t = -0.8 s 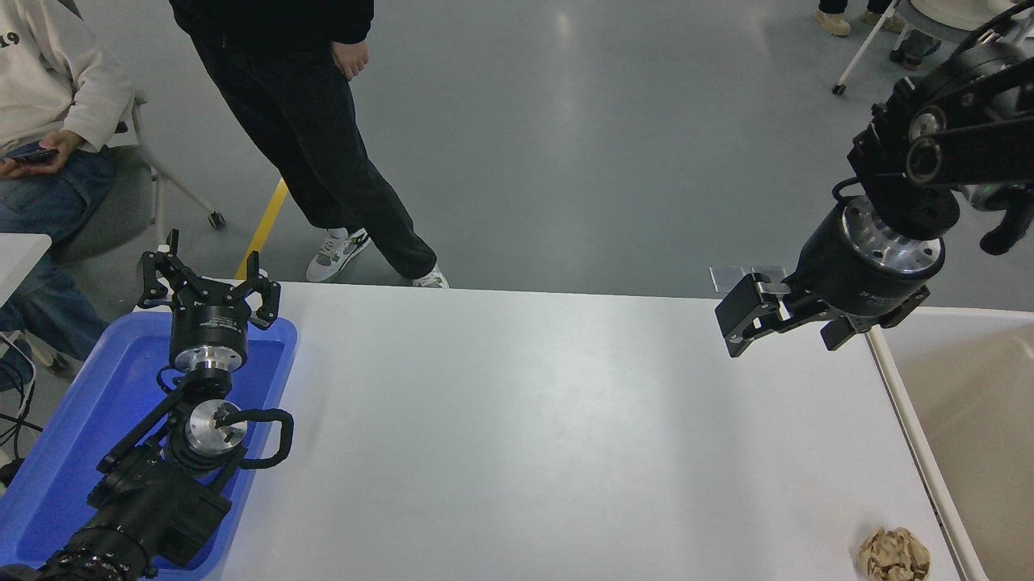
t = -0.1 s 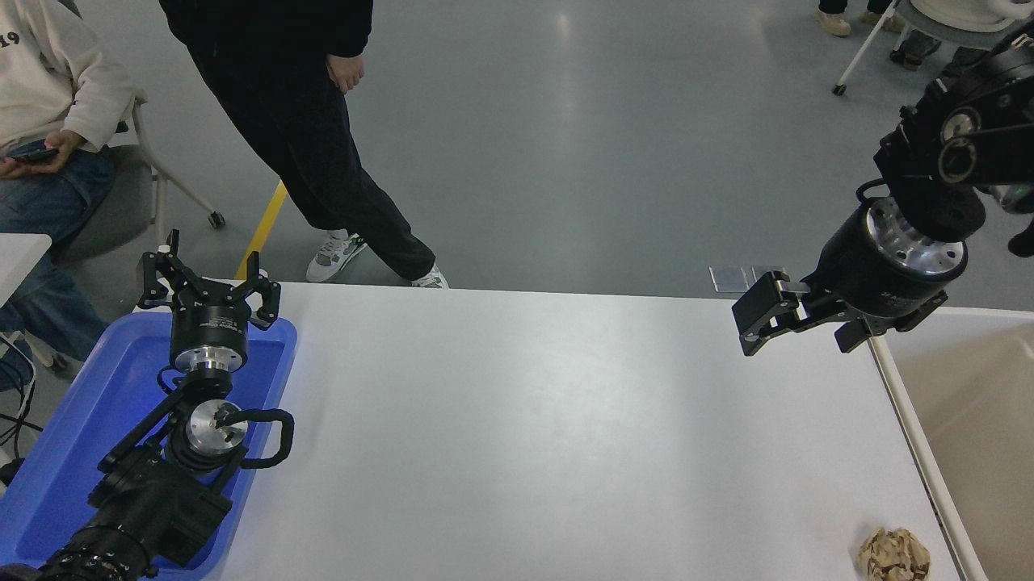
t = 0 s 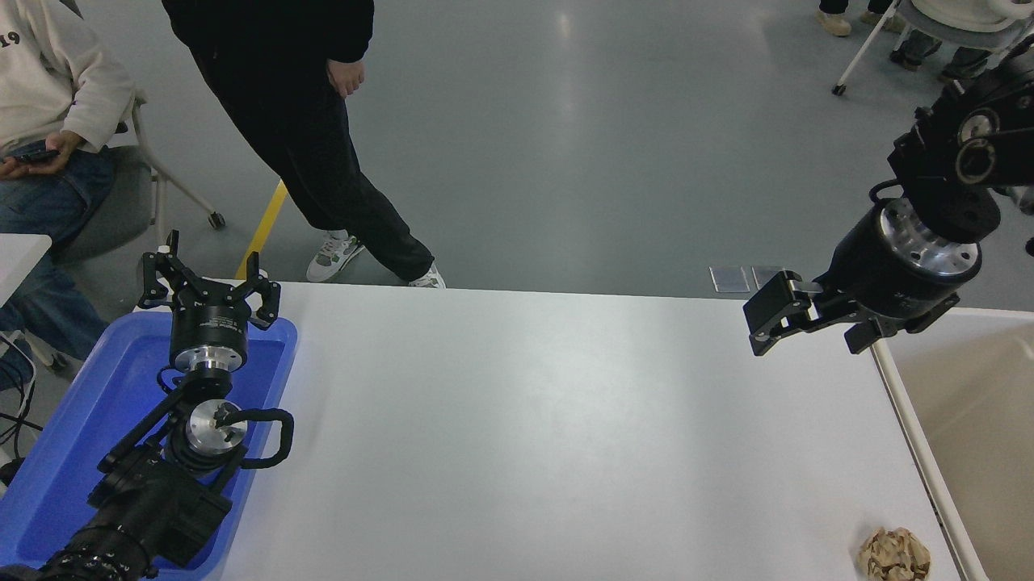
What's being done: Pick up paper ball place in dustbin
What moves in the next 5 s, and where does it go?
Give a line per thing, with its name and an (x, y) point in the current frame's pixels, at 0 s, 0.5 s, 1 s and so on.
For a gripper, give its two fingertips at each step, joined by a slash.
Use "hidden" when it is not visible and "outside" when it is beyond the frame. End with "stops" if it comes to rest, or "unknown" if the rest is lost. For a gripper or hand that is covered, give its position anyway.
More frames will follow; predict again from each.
crumpled brown paper ball: (893, 557) (893, 557) (893, 557) (893, 557) (893, 557) (893, 557) (893, 557) (893, 557) (892, 556) (895, 550) (923, 514)
right gripper: (758, 350)/(853, 349) (853, 396)/(950, 401) (933, 441)/(1030, 451) (938, 483)/(986, 496) (935, 518)/(941, 532) (895, 520)/(901, 535) (860, 539)/(868, 554) (857, 548)/(866, 562) (871, 551)/(877, 563) (889, 544)/(892, 557) (916, 501)/(919, 516)

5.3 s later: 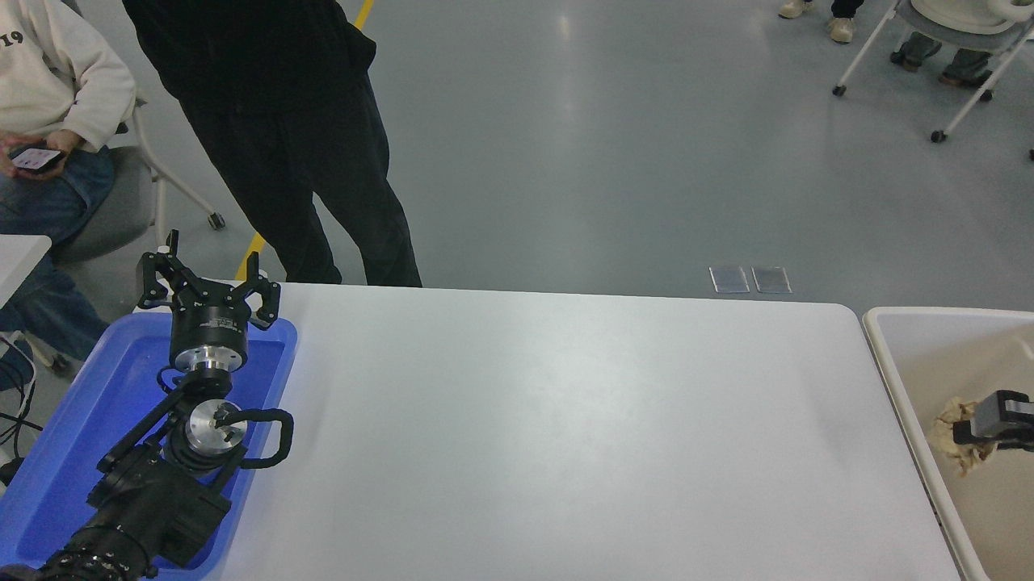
crumpled brown paper ball: (963, 436) (1001, 338) (1027, 266) hidden hidden (1021, 399) (1023, 438) hidden hidden hidden hidden
right gripper: (955, 429)/(963, 442) (995, 333)/(1003, 345) outside outside outside (1031, 378)/(1026, 410) (1032, 416)/(1028, 454) outside (989, 249)/(976, 320) (904, 180)/(877, 249) (821, 152)/(773, 217)

